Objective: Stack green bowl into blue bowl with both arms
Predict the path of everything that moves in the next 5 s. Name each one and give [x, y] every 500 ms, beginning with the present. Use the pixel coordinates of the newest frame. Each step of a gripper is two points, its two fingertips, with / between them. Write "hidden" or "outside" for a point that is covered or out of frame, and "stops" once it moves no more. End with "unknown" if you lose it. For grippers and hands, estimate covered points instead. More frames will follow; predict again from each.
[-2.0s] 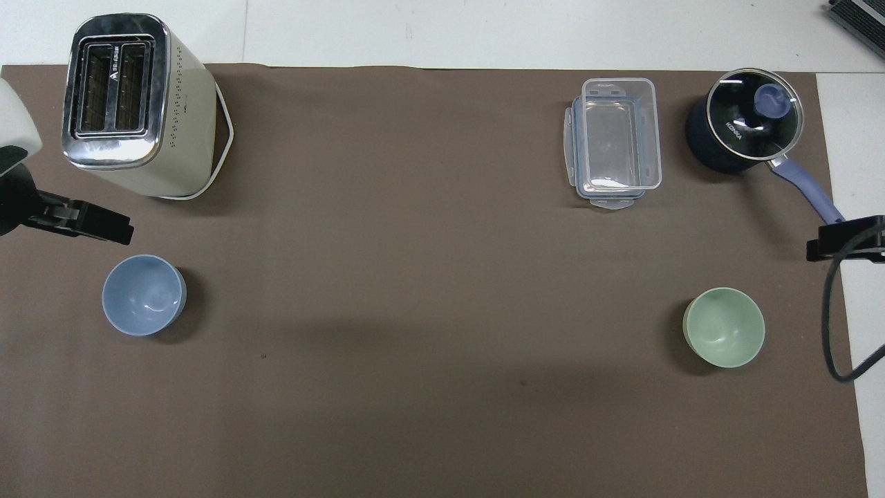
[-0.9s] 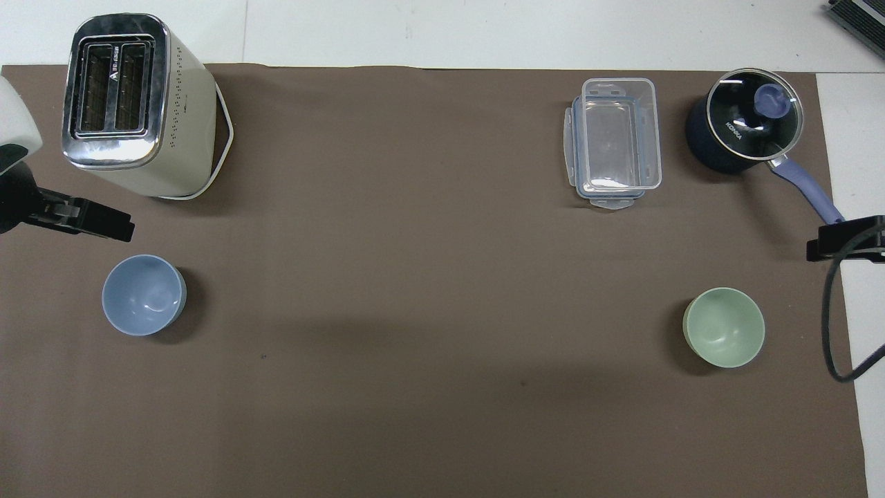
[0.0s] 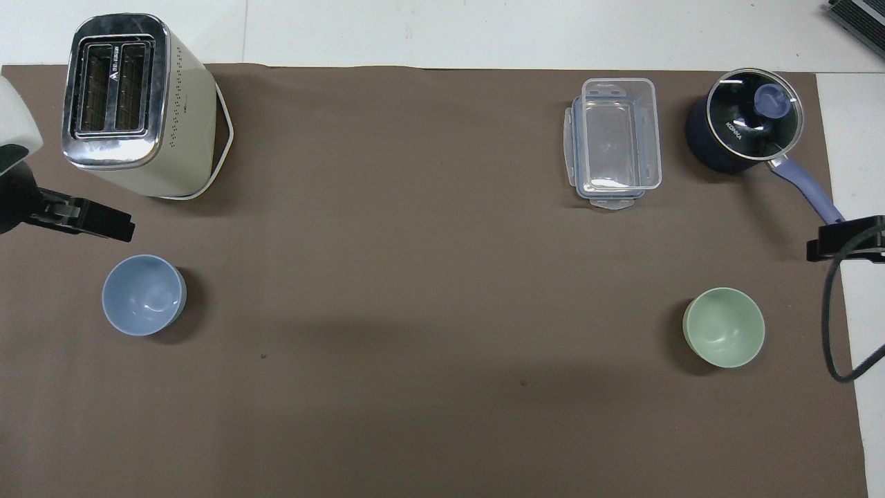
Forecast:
robot's left gripper: [124, 230]/[48, 216] [124, 230]/[48, 216] [125, 229]/[48, 216] [125, 229]/[49, 216] [125, 229]/[49, 216] [126, 229]/[49, 216] [126, 229]/[49, 216] [126, 229]/[50, 215] [126, 228]/[49, 214] [107, 231]/[35, 216] [73, 248]/[11, 233]

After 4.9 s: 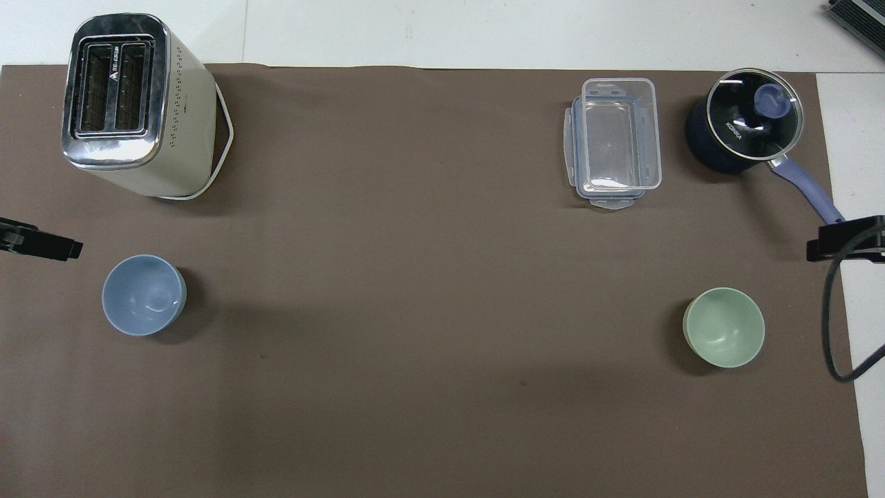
blue bowl: [144, 295] [144, 295] [144, 295] [144, 295] [145, 292] [178, 284] [279, 286] [374, 297] [403, 300] stops
robot's left gripper: [71, 248]/[8, 232] [99, 253]/[44, 244] [126, 265]/[77, 260] [135, 284]/[93, 279] [121, 284]/[116, 283] [138, 269]/[135, 269] [250, 273]/[248, 272] [360, 284]/[358, 284] [375, 289]/[364, 288] [379, 276]/[331, 273] [291, 251]/[231, 242]

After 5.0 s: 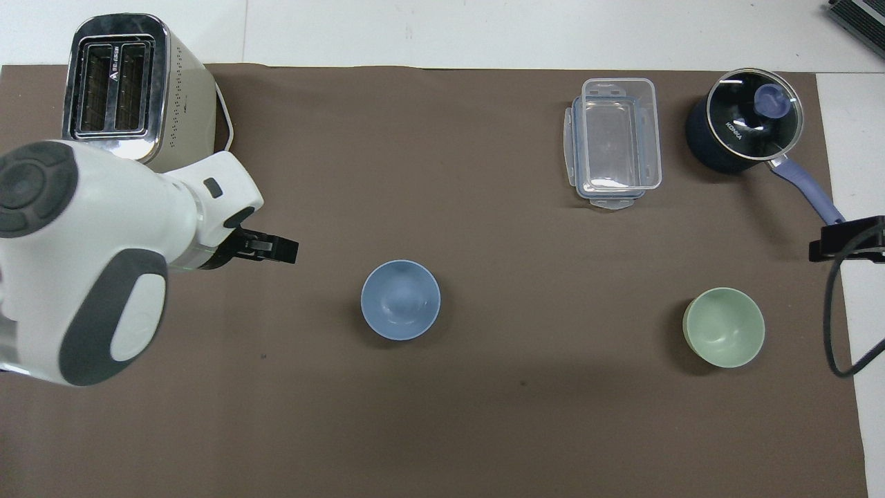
green bowl: [723, 328] [723, 328] [723, 328] [723, 328] [721, 328] [720, 328] [718, 311] [646, 281] [529, 279] [446, 285] [409, 288]
robot's left gripper: [283, 250]/[223, 241] [187, 230]/[116, 219] [139, 224]/[62, 213] [140, 229]/[63, 218] stops
robot's right gripper: outside/[813, 248] [848, 260]/[778, 257] [811, 278]/[754, 281] [788, 312]/[738, 317] [766, 324]/[739, 327] [753, 324]/[751, 325] [757, 305]/[755, 305] [688, 273]/[686, 273] [564, 282]/[562, 282] [482, 289]/[480, 289] [450, 295]/[447, 294]

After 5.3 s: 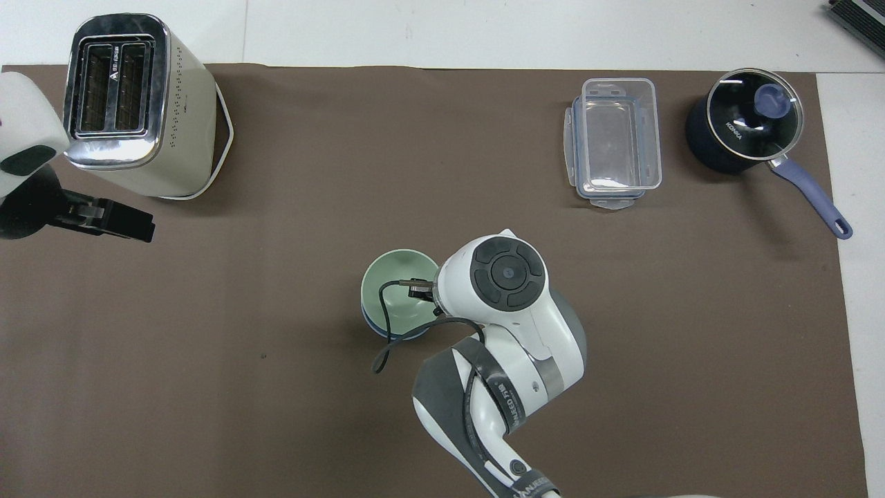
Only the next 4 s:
robot's right gripper: [443, 297]/[441, 297] [443, 297]/[441, 297] [443, 297]/[437, 296] [477, 282]/[431, 273] [622, 225]/[560, 216] [774, 225]/[701, 216] [865, 247]/[782, 234] outside/[821, 240] outside/[814, 240]

